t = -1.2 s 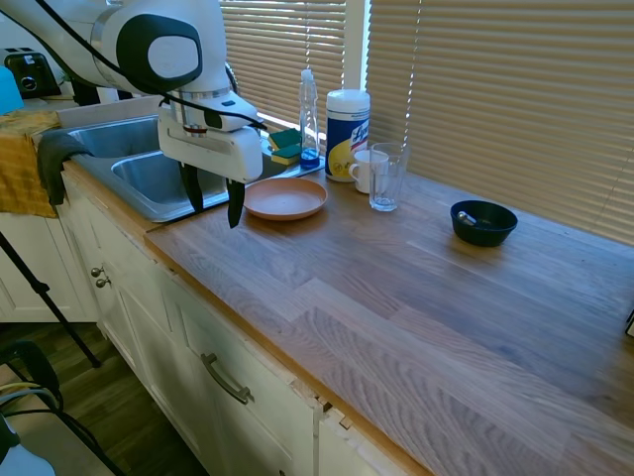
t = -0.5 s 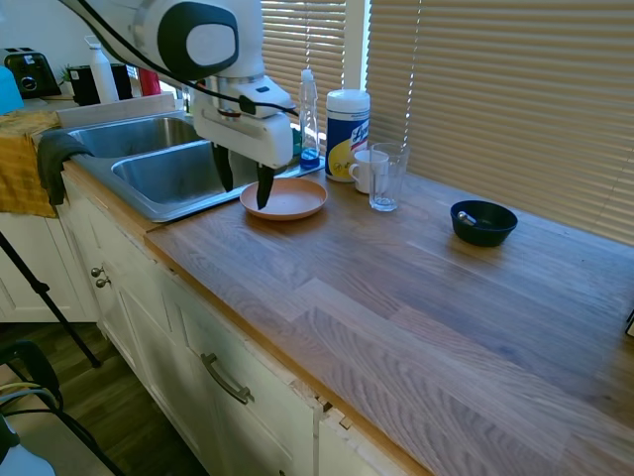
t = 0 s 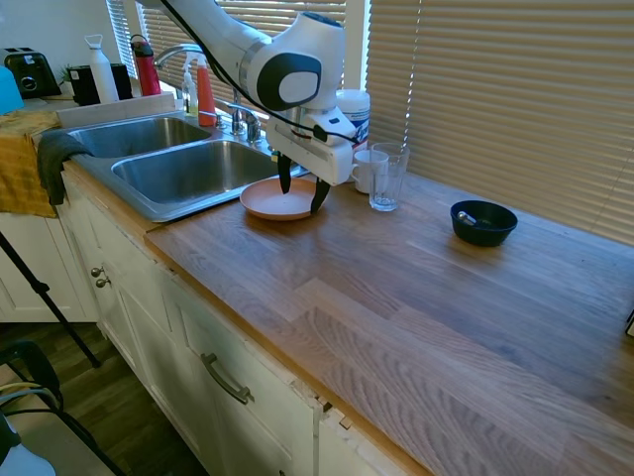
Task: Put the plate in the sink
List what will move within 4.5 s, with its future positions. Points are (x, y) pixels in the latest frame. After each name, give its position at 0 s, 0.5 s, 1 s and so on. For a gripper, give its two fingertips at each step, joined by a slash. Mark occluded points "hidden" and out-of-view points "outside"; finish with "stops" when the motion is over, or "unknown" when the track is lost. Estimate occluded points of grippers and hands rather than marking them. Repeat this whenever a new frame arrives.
orange plate: (283, 198) (283, 198) (283, 198) (282, 198) (281, 197) (265, 172) (227, 137) (199, 133) (188, 157) (188, 184)
gripper: (312, 207)/(286, 189) (316, 216)/(292, 197) (316, 217)/(297, 200) (315, 216)/(307, 208) (311, 212)/(310, 211) (305, 196)/(305, 196) (258, 142)/(258, 142) (230, 139)/(230, 139) (213, 162)/(213, 162) (210, 186)/(210, 186)

